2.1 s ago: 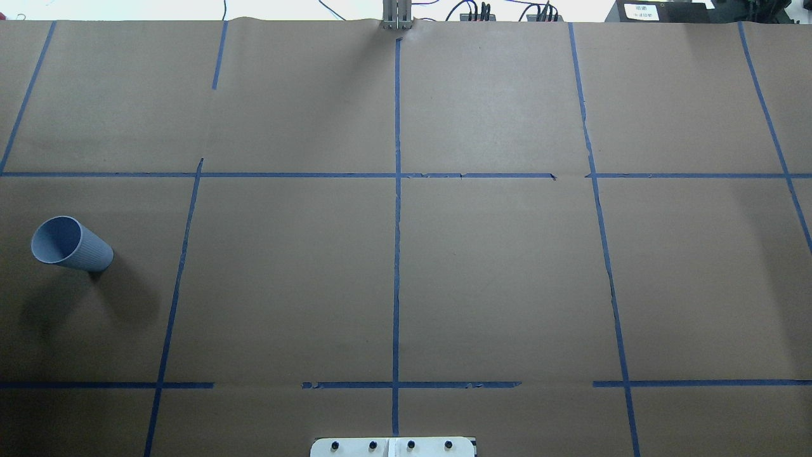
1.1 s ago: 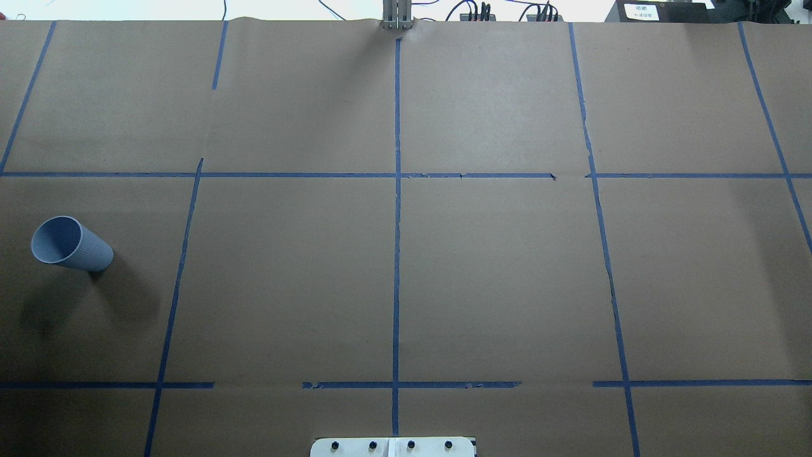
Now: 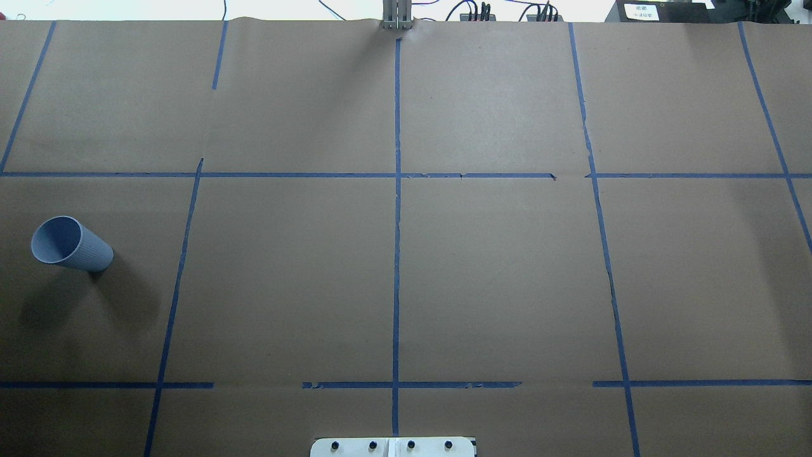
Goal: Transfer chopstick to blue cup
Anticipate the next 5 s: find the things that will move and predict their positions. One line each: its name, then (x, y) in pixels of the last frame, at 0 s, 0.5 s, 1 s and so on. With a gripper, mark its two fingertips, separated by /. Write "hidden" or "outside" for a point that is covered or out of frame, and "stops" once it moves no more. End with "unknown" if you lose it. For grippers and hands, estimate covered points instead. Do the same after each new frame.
blue cup: (72, 244) (72, 244) (72, 244) (72, 244) (72, 244) (81, 239) (98, 225) (213, 194) (289, 199) (345, 218) (389, 233)
robot's left gripper: outside outside outside/(36, 221) (5, 236)/(54, 236) (21, 243)/(68, 244) (52, 240)/(67, 239) (72, 227)/(75, 227) (171, 188)/(173, 188) (315, 202)/(318, 202) (360, 224)/(363, 224) (368, 233)/(370, 233)

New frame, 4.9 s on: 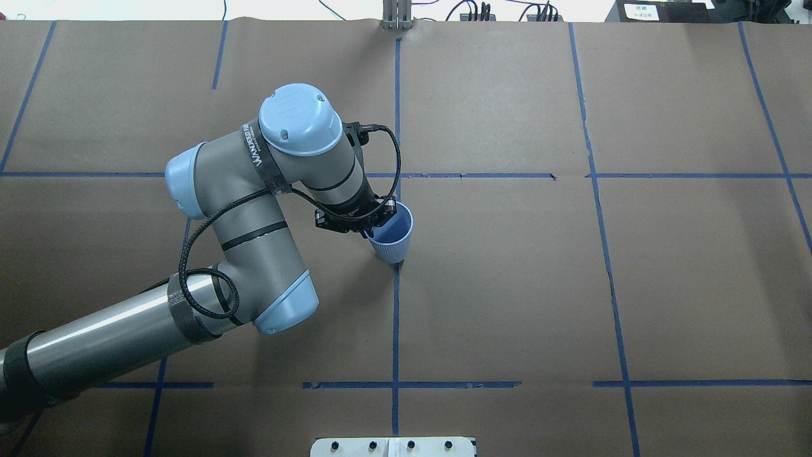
robot's left gripper: (367, 232)/(369, 232) (357, 236)/(385, 231) (321, 196)/(372, 186) (253, 160)/(310, 150) (242, 158)/(299, 149) stops

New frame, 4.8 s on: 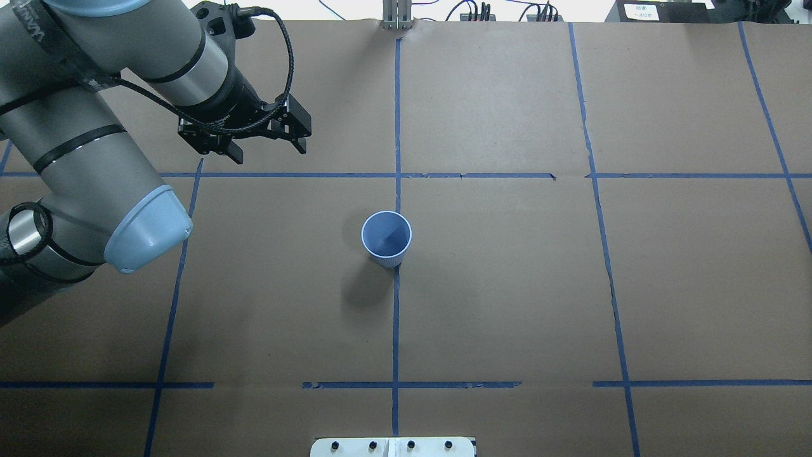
pink chopstick: hidden hidden hidden hidden (737, 65) (566, 121) (455, 190) (391, 232) (383, 245) (382, 252) (382, 254)
robot's left gripper: (244, 157)/(301, 148) (245, 157)/(302, 148) (240, 157)/(297, 148) (180, 149)/(238, 145) (69, 130)/(126, 135) outside/(45, 125) outside/(11, 126) stops
robot's right gripper: outside outside outside outside (751, 60)/(757, 62) (564, 122)/(570, 123) (448, 201)/(454, 202) (383, 231)/(389, 232) (381, 248)/(387, 249) (372, 245)/(398, 251) (376, 205)/(435, 219)

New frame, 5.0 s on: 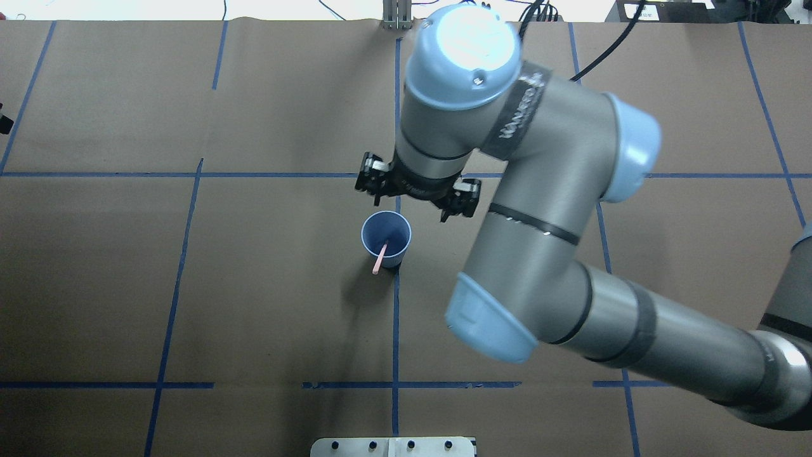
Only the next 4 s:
robot's left gripper: outside/(7, 128) outside outside outside outside stops
robot's right gripper: (381, 201)/(441, 215) (499, 129)/(561, 146) (673, 100)/(736, 104) (793, 106)/outside outside outside outside outside outside

